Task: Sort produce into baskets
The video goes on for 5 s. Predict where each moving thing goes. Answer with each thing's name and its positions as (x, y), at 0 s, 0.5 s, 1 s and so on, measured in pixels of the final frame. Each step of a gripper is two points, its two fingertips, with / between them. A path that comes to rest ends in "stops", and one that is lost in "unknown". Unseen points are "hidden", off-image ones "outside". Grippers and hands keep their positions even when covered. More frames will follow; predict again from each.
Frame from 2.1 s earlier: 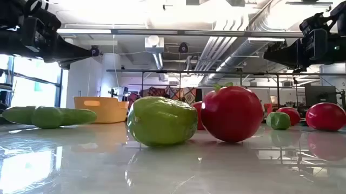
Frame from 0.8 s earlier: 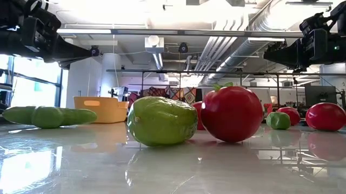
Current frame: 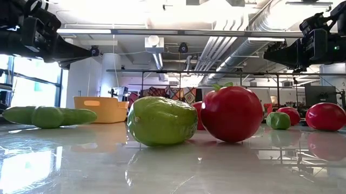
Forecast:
red tomato with green stem: (201, 115) (201, 115) (201, 115) (201, 115) (201, 115) (201, 115) (199, 113) (192, 106) (169, 86) (136, 57) (108, 35)
robot's left gripper: (92, 55)/(92, 55) (92, 53)/(92, 53) (92, 51)/(92, 51) (91, 50)/(91, 50) (91, 51)/(91, 51) (91, 54)/(91, 54) (91, 55)/(91, 55) (90, 54)/(90, 54) (90, 53)/(90, 53) (85, 50)/(85, 50) (72, 36)/(60, 33)
robot's right gripper: (263, 58)/(263, 58) (263, 53)/(263, 53) (260, 52)/(260, 53) (238, 45)/(237, 51) (215, 67)/(217, 74) (203, 93)/(204, 95) (201, 115)/(200, 114) (191, 107)/(193, 109) (157, 65)/(161, 72) (115, 36)/(122, 52) (102, 19)/(110, 43)

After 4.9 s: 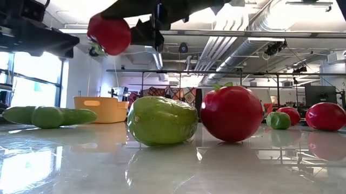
red tomato with green stem: (109, 34) (106, 36) (102, 38) (100, 40) (102, 43) (102, 46) (97, 53) (73, 28) hidden hidden hidden
robot's left gripper: (76, 40)/(67, 38) (72, 33)/(48, 29) (86, 31)/(64, 29) (98, 19)/(67, 16) (110, 30)/(86, 45) (111, 36)/(87, 52) (106, 43)/(83, 56) (66, 12)/(21, 3) outside outside outside
robot's right gripper: (105, 19)/(113, 41) (97, 28)/(107, 53) (97, 26)/(106, 52) (97, 23)/(105, 50) (98, 24)/(105, 51) (97, 26)/(105, 52) outside/(114, 29) (129, 25)/(137, 45) (130, 29)/(138, 46) stops

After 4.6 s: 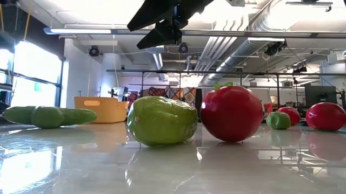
white basket: hidden hidden (6, 104) (6, 104) (6, 103) (4, 99) (3, 96) stops
robot's right gripper: (130, 29)/(139, 47) (130, 29)/(139, 47) (130, 30)/(139, 47) (130, 30)/(139, 47) (131, 30)/(139, 47) (131, 30)/(139, 48) (131, 31)/(139, 48) (131, 31)/(140, 48) (132, 32)/(140, 49) (135, 35)/(143, 51) (138, 41)/(144, 50)

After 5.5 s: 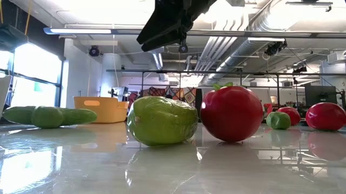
robot's right gripper: (140, 42)/(143, 49) (140, 42)/(143, 49) (140, 43)/(144, 50) (141, 44)/(145, 50) (141, 43)/(145, 50) (141, 43)/(145, 49) (137, 54)/(138, 56) (139, 57)/(139, 57) (140, 59)/(140, 59) (141, 60)/(141, 60) (147, 58)/(147, 58)

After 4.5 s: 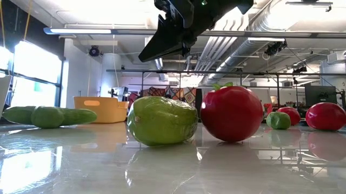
small green pepper: (278, 121) (278, 121) (278, 121) (278, 121) (278, 121) (278, 121) (278, 121) (278, 121) (278, 121) (278, 121) (280, 110)
robot's left gripper: outside outside outside outside (96, 2)/(96, 2) (131, 34)/(131, 34) (142, 74)/(142, 74) (143, 79)/(143, 79) (145, 63)/(145, 63) (146, 64)/(146, 64) (146, 68)/(146, 68)
robot's right gripper: (141, 60)/(141, 60) (147, 58)/(147, 58) (148, 64)/(148, 64) (170, 72)/(170, 72) (196, 74)/(196, 74) (217, 88)/(217, 88) (227, 89)/(227, 89) (247, 88)/(256, 91) (267, 109)/(278, 107) (270, 118)/(279, 116) (273, 114)/(277, 114)

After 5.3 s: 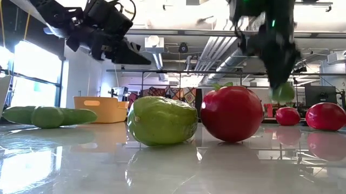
small green pepper: (282, 93) (344, 47) hidden hidden hidden hidden hidden hidden hidden hidden hidden
robot's left gripper: (150, 61)/(150, 61) (153, 50)/(153, 50) (153, 51)/(153, 51) (152, 53)/(152, 53) (152, 53)/(152, 53) (152, 54)/(152, 54) (153, 49)/(153, 49) (148, 51)/(148, 51) (141, 66)/(141, 66) (144, 61)/(144, 61) (146, 58)/(146, 58)
robot's right gripper: (276, 85)/(281, 86) outside outside outside outside outside outside (268, 80)/(269, 78) (241, 92)/(238, 88) (246, 116)/(240, 110) (243, 118)/(237, 113)

